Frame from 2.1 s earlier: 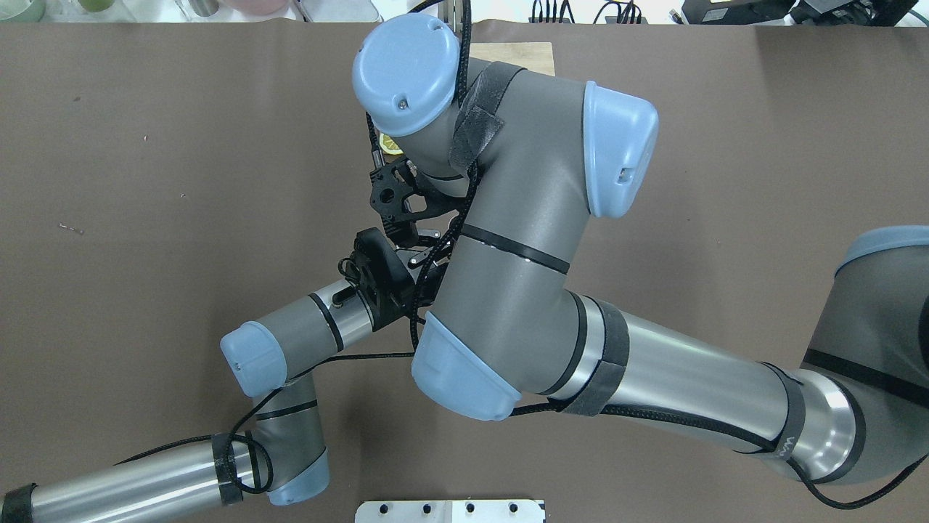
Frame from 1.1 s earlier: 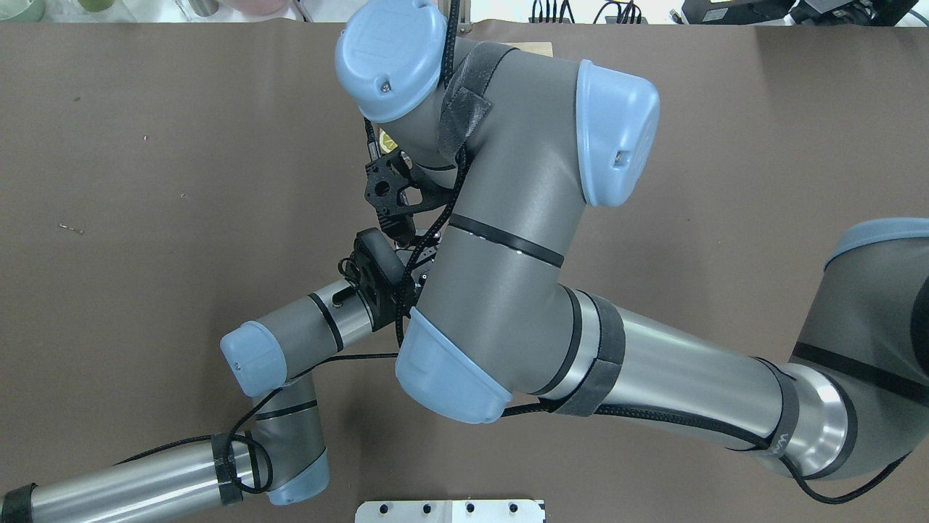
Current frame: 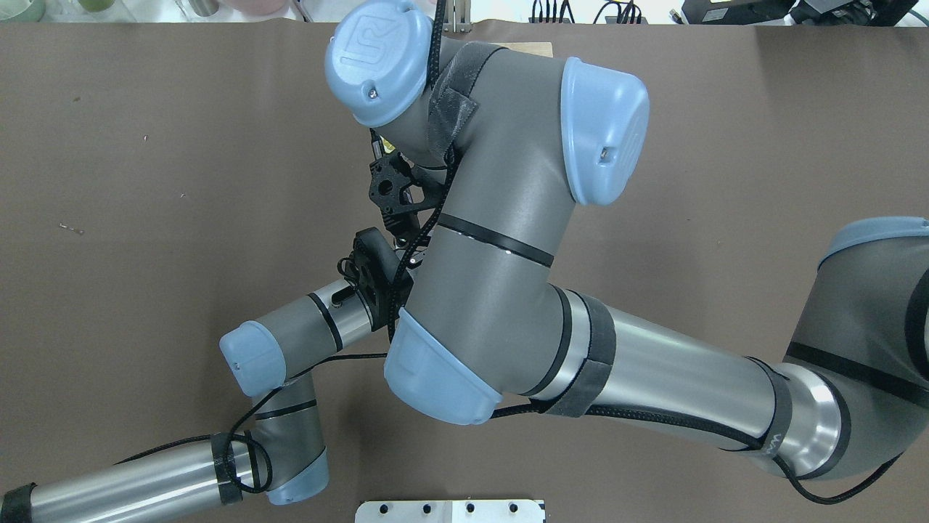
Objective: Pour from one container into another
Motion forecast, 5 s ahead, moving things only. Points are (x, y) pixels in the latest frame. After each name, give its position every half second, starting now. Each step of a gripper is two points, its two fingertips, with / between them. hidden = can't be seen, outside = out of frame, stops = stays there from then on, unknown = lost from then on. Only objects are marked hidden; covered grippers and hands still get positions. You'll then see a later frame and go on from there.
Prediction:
robot's right gripper: (527, 229)/(515, 197) (523, 227)/(510, 195) (518, 226)/(506, 194) (509, 224)/(497, 192) (508, 221)/(496, 189) (508, 217)/(496, 184) (509, 217)/(496, 184) (509, 217)/(496, 184) (508, 215)/(495, 183) (510, 216)/(497, 182) (547, 203)/(535, 168)

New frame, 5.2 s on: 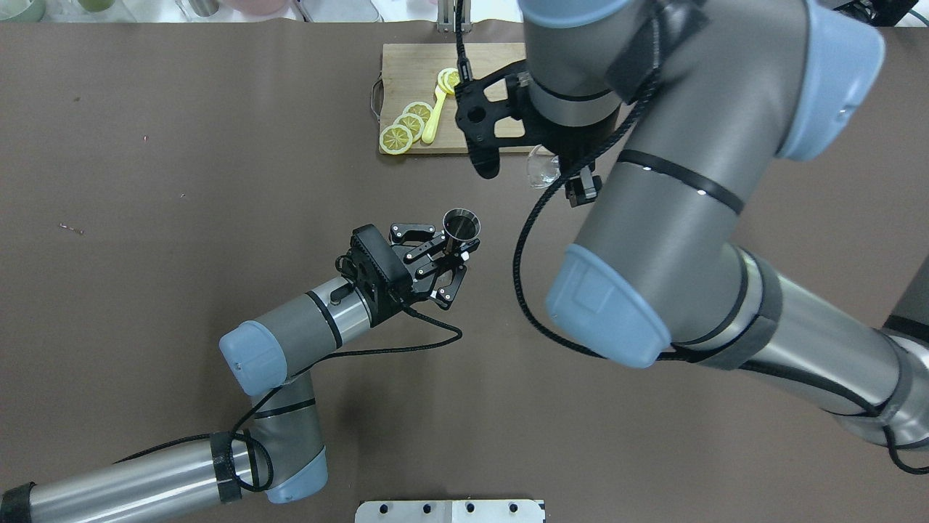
metal jigger: (460, 230) (456, 223) (451, 217) (440, 186) (427, 148) (414, 116) (402, 110) (388, 118) (373, 87) (360, 49) (336, 49)
small clear glass cup: (547, 167) (616, 144) (685, 122) (715, 123) (733, 133) (746, 142) (738, 154) (714, 172) (689, 198) (683, 218) (677, 225)
robot's left gripper: (471, 233)/(478, 243) (466, 230)/(473, 240) (462, 224)/(470, 233) (449, 174)/(458, 183) (437, 151)/(446, 160) (420, 122)/(429, 131) (408, 110)/(416, 118) (392, 130)/(400, 139) (377, 92)/(386, 101) (369, 57)/(378, 66) (342, 60)/(352, 68)
robot's right gripper: (569, 195)/(559, 160) (634, 160)/(627, 124) (684, 152)/(678, 117) (718, 162)/(716, 129) (729, 168)/(730, 137) (725, 170)/(729, 141) (718, 179)/(724, 152) (693, 190)/(700, 166) (664, 216)/(673, 194) (662, 231)/(673, 210) (656, 237)/(667, 216)

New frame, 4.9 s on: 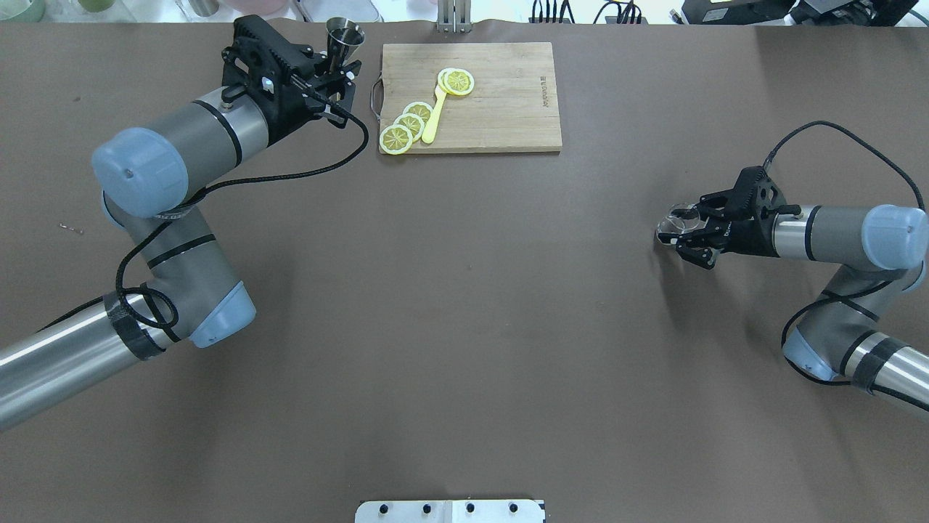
metal jigger: (344, 46) (309, 58) (260, 85) (230, 110) (200, 135) (171, 159) (158, 181) (148, 198) (140, 210) (138, 217) (141, 226)
small clear glass cup: (678, 225) (676, 225) (675, 225) (682, 229) (688, 232) (695, 235) stops
robot's left gripper: (351, 58)/(361, 67) (322, 67)/(333, 73) (272, 93)/(284, 97) (247, 133)/(259, 135) (213, 141)/(226, 141) (180, 157)/(194, 155) (164, 175)/(177, 173) (157, 189)/(170, 186) (149, 197)/(161, 194) (146, 203)/(158, 200) (146, 211)/(158, 208)
robot's right gripper: (658, 237)/(669, 216) (654, 236)/(664, 215) (654, 236)/(665, 215) (668, 243)/(678, 221) (677, 247)/(687, 225) (677, 250)/(691, 220) (677, 253)/(696, 213) (679, 231)/(700, 191) (710, 209)/(732, 168) (780, 180)/(810, 145) (862, 165)/(905, 148)

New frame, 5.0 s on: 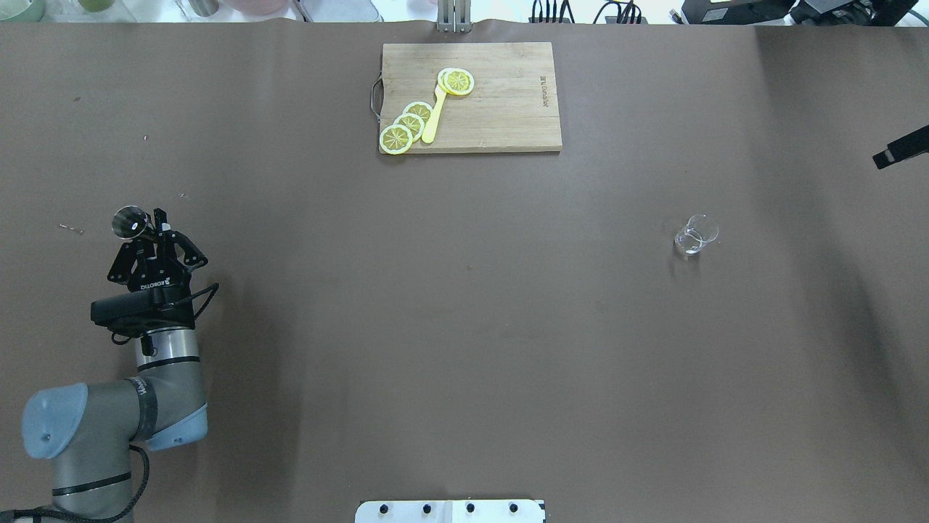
metal jigger: (141, 227) (143, 231) (156, 226) (170, 217) (184, 191) (193, 169) (189, 167) (193, 176) (201, 187) (207, 194) (212, 200)
robot's left gripper: (146, 211)/(158, 209) (149, 215)/(160, 213) (152, 212)/(164, 209) (175, 203)/(186, 200) (187, 174)/(199, 172) (194, 152)/(205, 149) (187, 153)/(198, 150) (190, 161)/(201, 158) (202, 175)/(214, 171) (207, 179)/(218, 176) (213, 187)/(224, 184)
robot's right gripper: (868, 165)/(912, 149) outside outside outside outside stops

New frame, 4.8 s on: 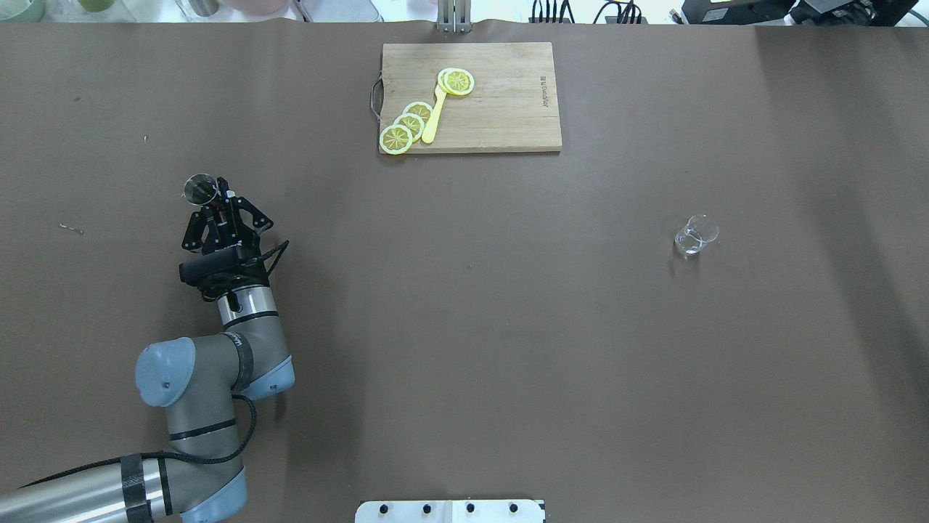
metal jigger: (209, 196) (216, 204) (221, 211) (224, 216) (228, 221) (230, 224) stops
robot's left gripper: (209, 183)/(220, 179) (217, 192)/(227, 188) (222, 198)/(233, 195) (227, 206)/(238, 203) (229, 208)/(240, 205) (231, 211)/(242, 209) (229, 214)/(245, 210) (222, 222)/(257, 213) (215, 230)/(268, 216) stops

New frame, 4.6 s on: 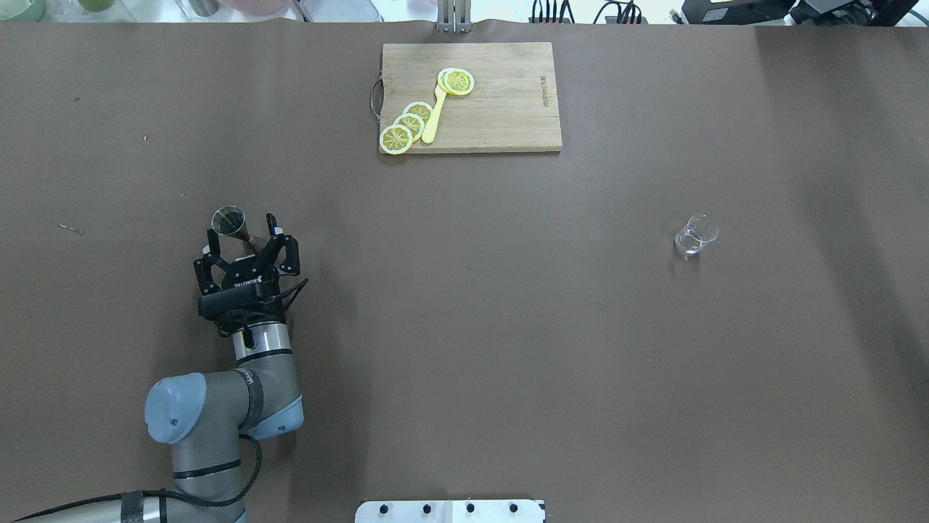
robot's left gripper: (215, 229)/(268, 216) (216, 229)/(271, 215) (217, 231)/(272, 218) (208, 241)/(264, 229) (206, 241)/(263, 229) (203, 239)/(261, 228) (176, 242)/(237, 231) (162, 233)/(228, 221) (182, 218)/(252, 207) (197, 204)/(271, 195) (207, 174)/(282, 169)

